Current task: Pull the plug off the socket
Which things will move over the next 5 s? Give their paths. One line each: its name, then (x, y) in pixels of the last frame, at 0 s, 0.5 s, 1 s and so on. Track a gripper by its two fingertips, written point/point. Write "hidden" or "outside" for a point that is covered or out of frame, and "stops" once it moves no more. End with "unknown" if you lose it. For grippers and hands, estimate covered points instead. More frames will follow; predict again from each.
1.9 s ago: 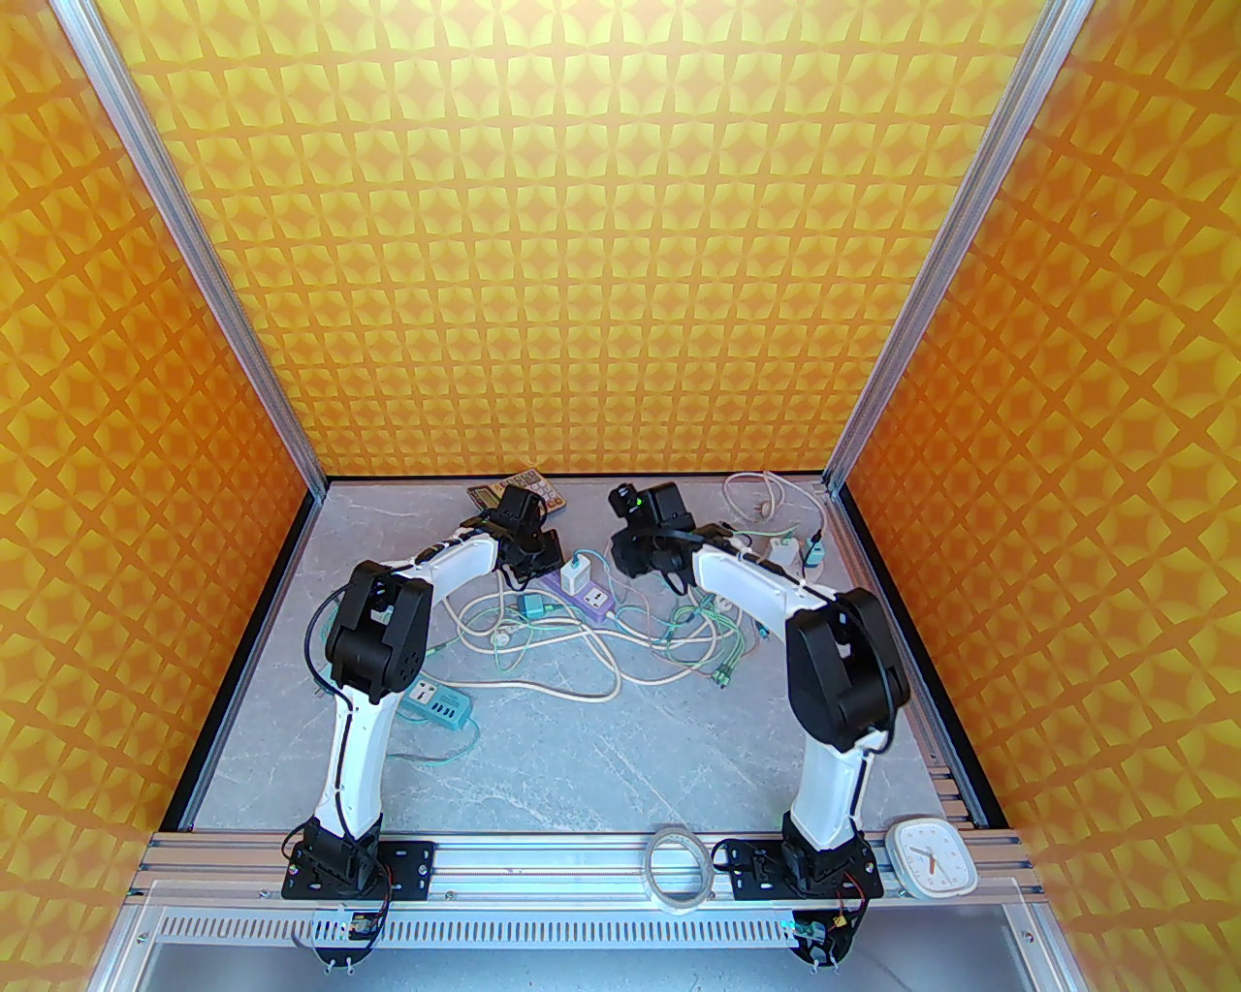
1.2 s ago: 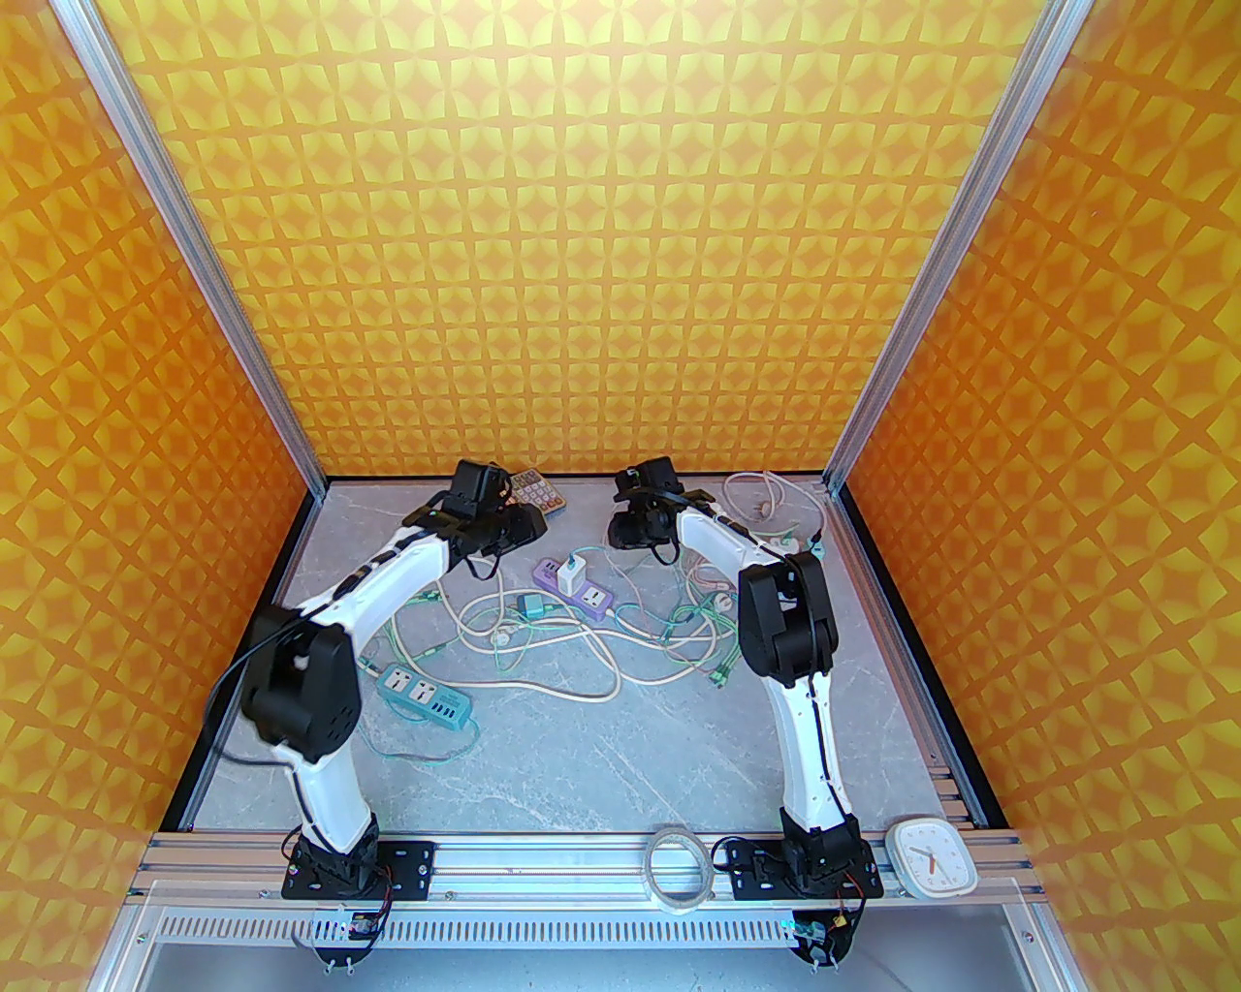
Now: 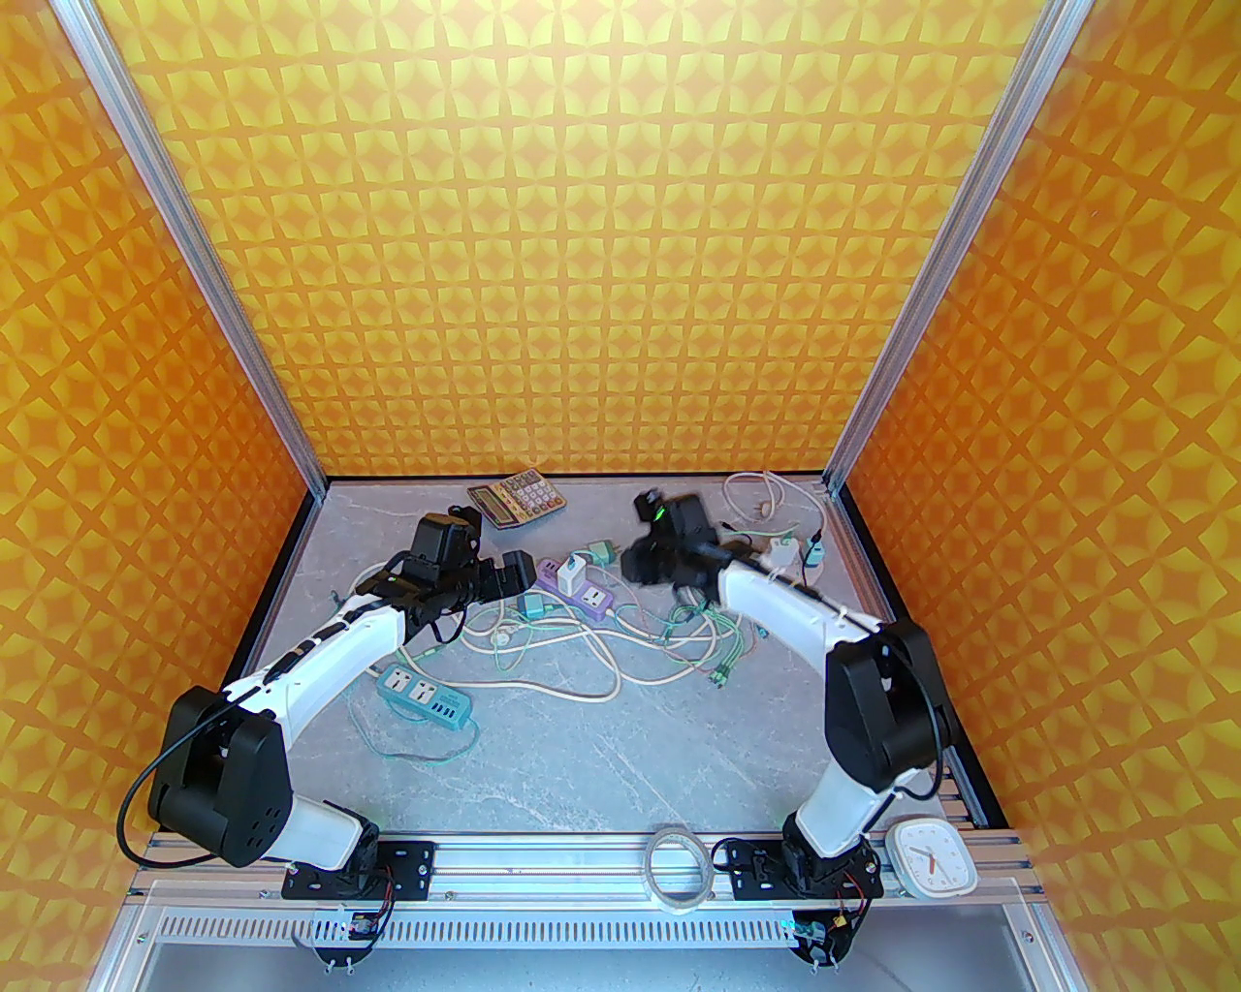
left gripper: (531, 556)/(533, 583) (542, 565)/(543, 593) (567, 575)/(563, 603) (580, 575)/(572, 599) (582, 571)/(572, 592) (582, 570)/(572, 588) (584, 570)/(574, 585) (588, 573)/(578, 588) (589, 571)/(580, 587) (587, 562)/(579, 579) (580, 555)/(572, 572)
right gripper: (624, 577)/(622, 554) (602, 613)/(601, 586) (596, 601)/(596, 577) stops

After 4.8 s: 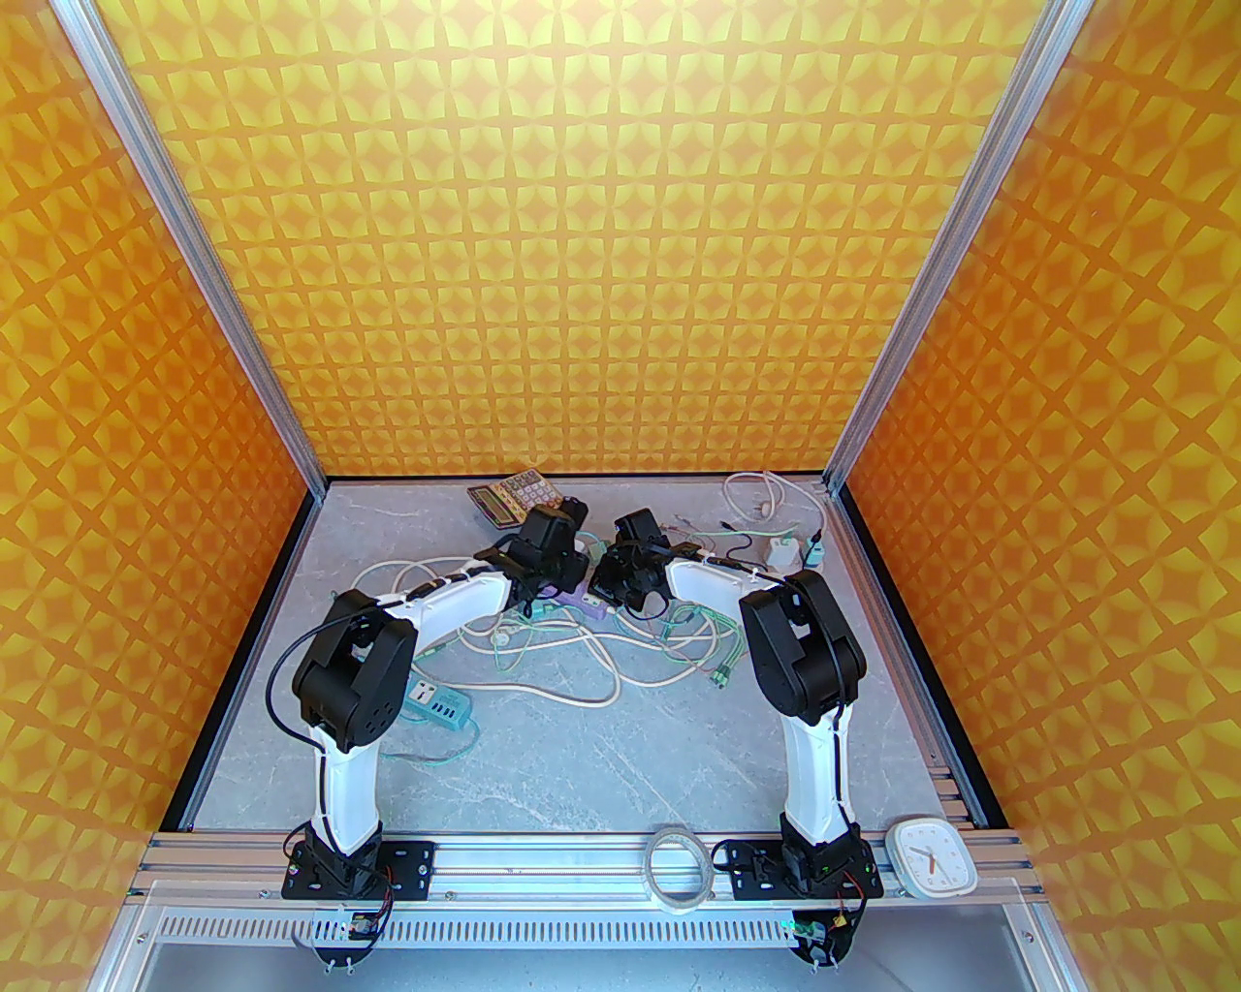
round pink socket with white adapter: (793, 564) (793, 564) (793, 564) (793, 564) (793, 564) (793, 564) (793, 564) (793, 564) (791, 563) (773, 563) (715, 572)
teal plug with black cable: (814, 554) (814, 554) (814, 554) (814, 554) (814, 554) (814, 554) (814, 554) (814, 554) (812, 554) (793, 555) (735, 564)
left gripper: (589, 558)/(580, 575) (566, 550)/(560, 567) (543, 542)/(539, 559) (545, 536)/(543, 560) (550, 525)/(550, 552) (541, 575)/(539, 605) (556, 596)/(553, 628) (574, 599)/(570, 632) (582, 585)/(578, 618) (591, 592)/(586, 626) (588, 600)/(583, 633)
right gripper: (591, 595)/(597, 575) (591, 591)/(595, 569) (590, 587)/(592, 563) (595, 585)/(596, 558) (613, 593)/(615, 564) (673, 590)/(678, 559) (758, 560)/(753, 536) (813, 535)/(800, 515) (814, 535)/(797, 511) (804, 567)/(779, 532) (745, 575)/(722, 543)

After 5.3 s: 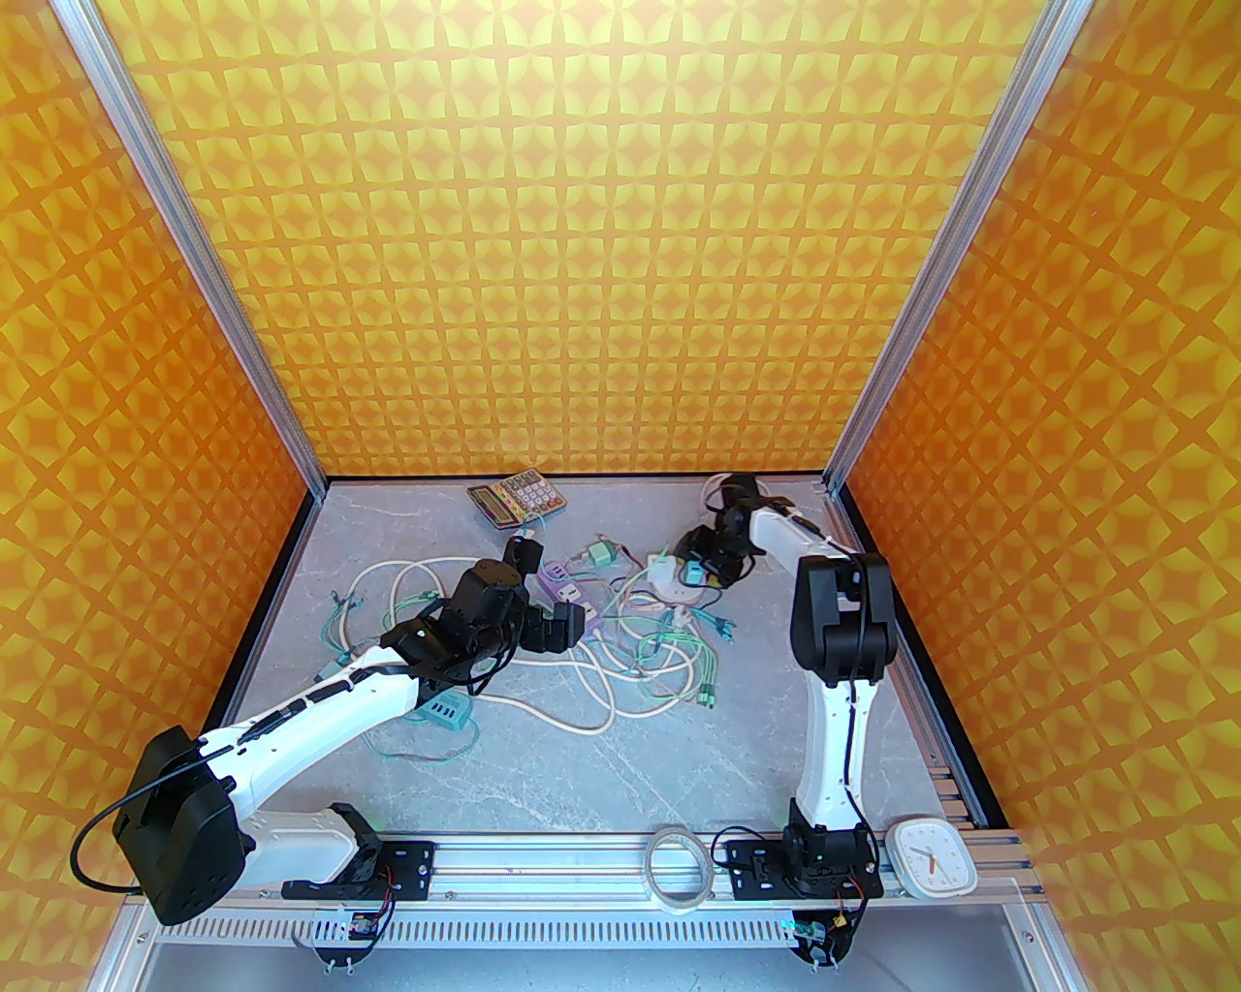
teal plug with black cable: (694, 573) (692, 573) (689, 572) (688, 572) (688, 572) (692, 573) (694, 573) (689, 572) (669, 566) stops
left gripper: (584, 608)/(578, 641) (604, 573)/(598, 605) (625, 538)/(619, 568) (635, 538)/(629, 566) (636, 550)/(629, 577) (646, 550)/(639, 576) (643, 545)/(638, 570) (629, 538)/(627, 564) (622, 521)/(620, 548) (636, 527)/(632, 552) (635, 531)/(631, 556)
right gripper: (702, 581)/(679, 552) (700, 578)/(688, 551) (699, 574)/(698, 550) (678, 572)/(682, 547) (690, 565)/(674, 551) (700, 568)/(677, 558) (704, 572)/(681, 562) (698, 570)/(675, 561) (679, 564)/(655, 558) stops

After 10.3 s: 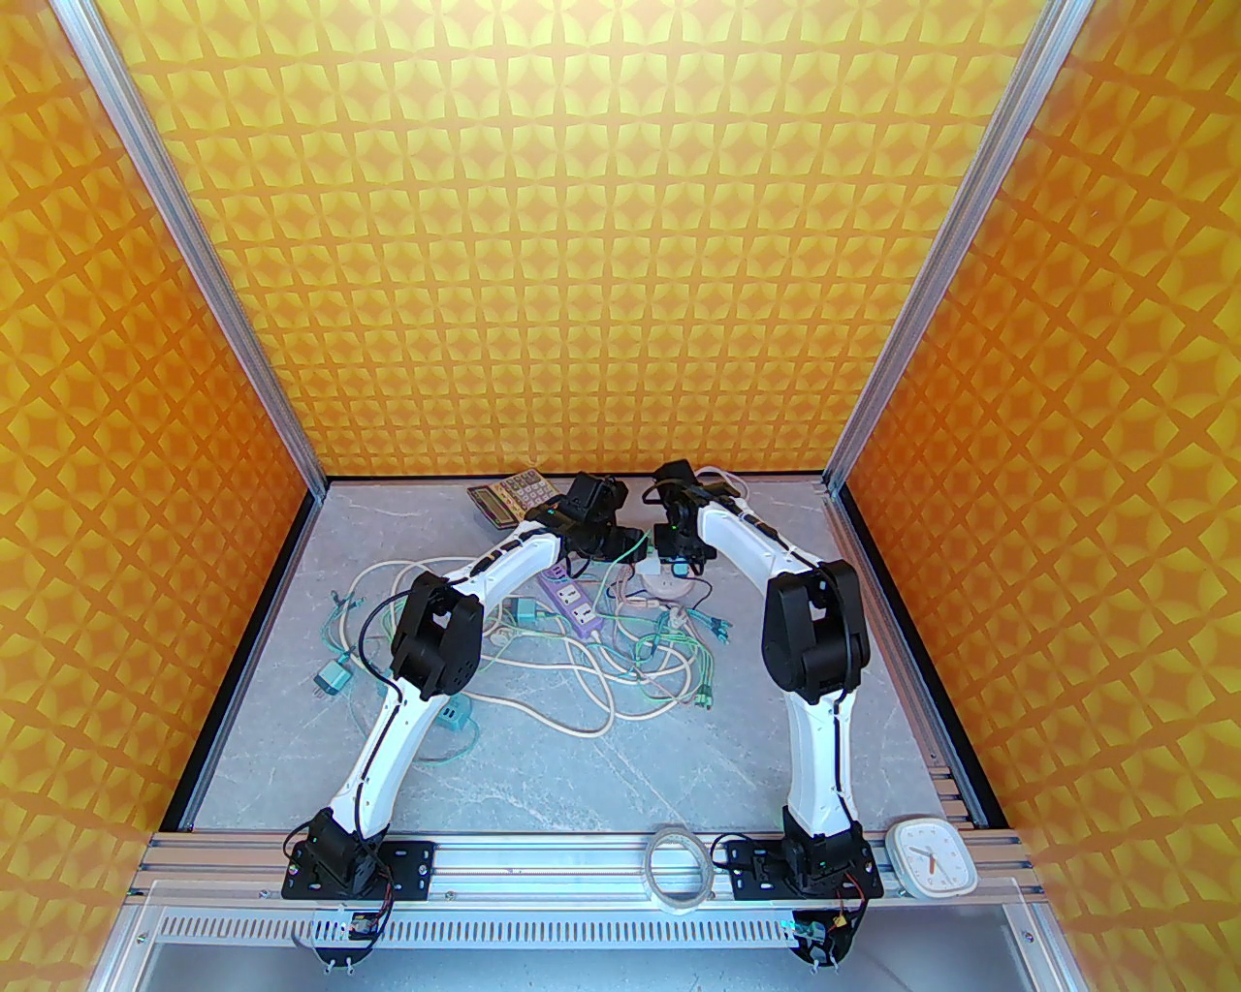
left gripper: (646, 537)/(642, 560) (649, 537)/(645, 560) (650, 537)/(646, 560) (649, 538)/(645, 562) (631, 538)/(628, 565) (633, 547)/(637, 572) (636, 555)/(646, 578) (640, 561)/(655, 582) (650, 561)/(658, 583) (658, 562)/(653, 589) (661, 562)/(652, 589)

